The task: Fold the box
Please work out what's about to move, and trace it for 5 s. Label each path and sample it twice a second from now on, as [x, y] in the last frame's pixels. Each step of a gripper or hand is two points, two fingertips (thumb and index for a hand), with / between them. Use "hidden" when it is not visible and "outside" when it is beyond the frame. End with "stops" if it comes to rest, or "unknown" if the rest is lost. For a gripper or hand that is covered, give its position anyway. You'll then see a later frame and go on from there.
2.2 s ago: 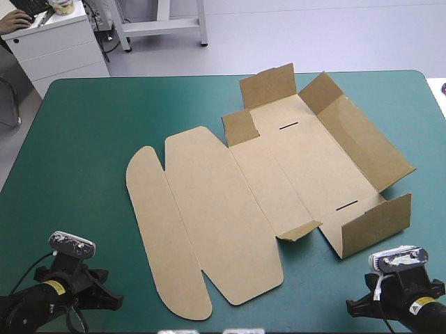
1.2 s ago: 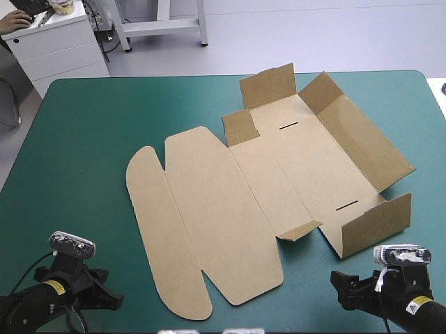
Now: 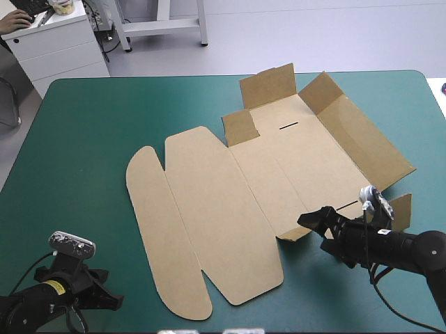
brown cardboard box: [262, 193] [262, 193] [263, 181] [263, 169] [257, 168] [238, 171] [243, 191] [257, 209] stops
right gripper: [298, 221]/[321, 246] [293, 216]/[308, 236] [298, 216]/[301, 220] [310, 191]/[312, 193] [319, 168]/[322, 169] [304, 146]/[306, 146] [283, 139]/[284, 137] [265, 140]/[266, 137] [251, 147]/[253, 138] [259, 148]/[261, 131] [295, 132]/[299, 114]

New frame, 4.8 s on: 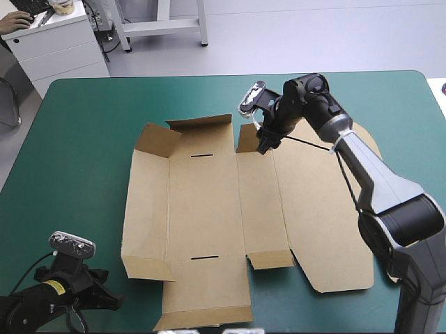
brown cardboard box: [256, 212] [256, 212] [256, 212] [256, 212] [256, 212] [256, 212] [256, 212] [256, 212] [251, 212] [242, 211] [233, 211]
left gripper: [103, 273]/[107, 274] [103, 273]/[107, 274] [96, 247]/[99, 249] [109, 200]/[112, 203] [111, 173]/[114, 177] [124, 197]/[117, 195] [142, 212]/[128, 213] [155, 217]/[147, 220] [153, 202]/[151, 204] [148, 175]/[145, 175] [142, 148]/[140, 147]
right gripper: [270, 146]/[270, 128] [323, 115]/[333, 97] [350, 206]/[351, 190] [344, 239]/[345, 234] [345, 241]/[346, 235] [348, 239]/[350, 233] stops
human hand: [29, 27]/[32, 23] [29, 26]/[32, 22] [28, 26]/[31, 22] [28, 26]/[31, 22] [29, 28]/[33, 24] [29, 27]/[33, 23] [29, 26]/[33, 22] [29, 26]/[33, 22] [27, 26]/[32, 22] [23, 25]/[30, 20] [20, 24]/[29, 19]

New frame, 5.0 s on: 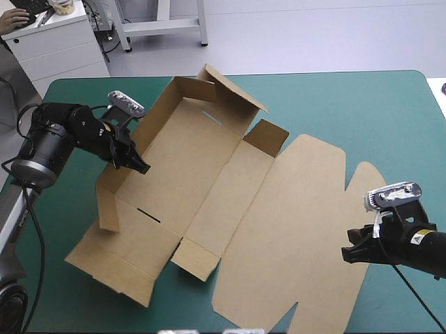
brown cardboard box: [233, 211] [246, 213] [256, 217] [252, 222] [249, 228] [249, 228] [248, 228] [247, 228] [245, 228] stops
left gripper: [141, 147]/[139, 146] [190, 135]/[189, 133] [226, 130]/[226, 127] [226, 135]/[226, 132] [226, 140]/[226, 136] stops
right gripper: [348, 237]/[350, 232] [361, 226]/[362, 221] [370, 220]/[372, 215] [368, 214]/[369, 209] [365, 208]/[367, 203] [352, 162]/[354, 157] [339, 115]/[341, 110] [333, 109]/[336, 104] [334, 131]/[337, 126] [320, 161]/[322, 156] [308, 181]/[310, 177]

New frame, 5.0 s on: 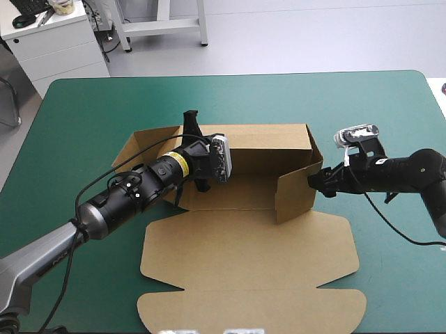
brown cardboard box: [242, 228] [241, 228] [242, 230] [256, 227] [266, 223] [266, 223] [266, 224] [265, 229] [261, 227] [259, 216] [255, 212]
left gripper: [223, 138]/[223, 135] [224, 140]/[224, 137] [223, 147]/[223, 143] [224, 172]/[213, 143] [227, 196]/[221, 171] [197, 163]/[183, 135] [114, 138]/[100, 128] [98, 164]/[95, 163] [95, 168]/[92, 166] [95, 165]/[91, 163] [95, 165]/[91, 163]
right gripper: [308, 182]/[309, 177] [288, 183]/[290, 178] [292, 174]/[301, 167] [301, 170]/[310, 165] [312, 166]/[316, 164] [312, 166]/[316, 164] [312, 167]/[317, 165] [313, 168]/[317, 166] [310, 158]/[315, 157] [302, 141]/[313, 139] [297, 141]/[323, 137]

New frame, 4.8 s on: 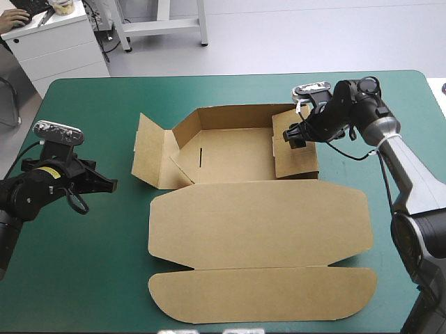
brown cardboard box: [255, 213] [255, 211] [255, 211] [255, 211] [275, 202] [295, 194] [310, 189] [309, 193] [307, 189] [298, 185] [285, 176]
left gripper: [95, 165]/[91, 163] [95, 164]/[91, 163] [95, 164]/[91, 163] [95, 164]/[91, 163] [105, 167]/[102, 165] [115, 169]/[112, 166] [131, 170]/[129, 167] [167, 169]/[165, 166] [190, 161]/[188, 156] [193, 158]/[191, 151] [190, 148]/[187, 142]
right gripper: [294, 145]/[321, 141] [302, 133]/[327, 129] [297, 139]/[322, 135] [301, 144]/[308, 144] [328, 128]/[334, 126] [354, 111]/[360, 109] [373, 100]/[378, 97] [370, 105]/[375, 102] [357, 101]/[362, 98] [341, 98]/[346, 95] [333, 93]/[338, 91]

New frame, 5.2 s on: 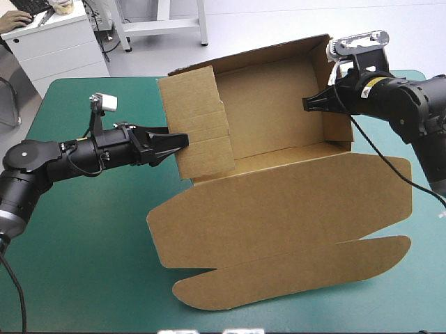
brown cardboard box: [277, 170] [270, 167] [267, 163] [263, 165] [259, 192] [249, 227] [241, 239] stops
left gripper: [187, 141]/[185, 136] [186, 130]/[168, 126] [201, 127]/[175, 122] [200, 123]/[182, 119] [191, 136]/[184, 135] [184, 163]/[178, 162] [182, 177]/[176, 177] [188, 182]/[168, 180] [175, 165]/[149, 160] [146, 151]/[121, 141] [114, 177]/[85, 164]
right gripper: [330, 90]/[336, 88] [324, 87]/[330, 86] [322, 86]/[328, 84] [321, 89]/[327, 88] [314, 109]/[320, 109] [299, 140]/[305, 140] [291, 159]/[296, 158] [282, 167]/[304, 165] [282, 159]/[311, 155] [286, 148]/[313, 143] [286, 148]/[313, 143]

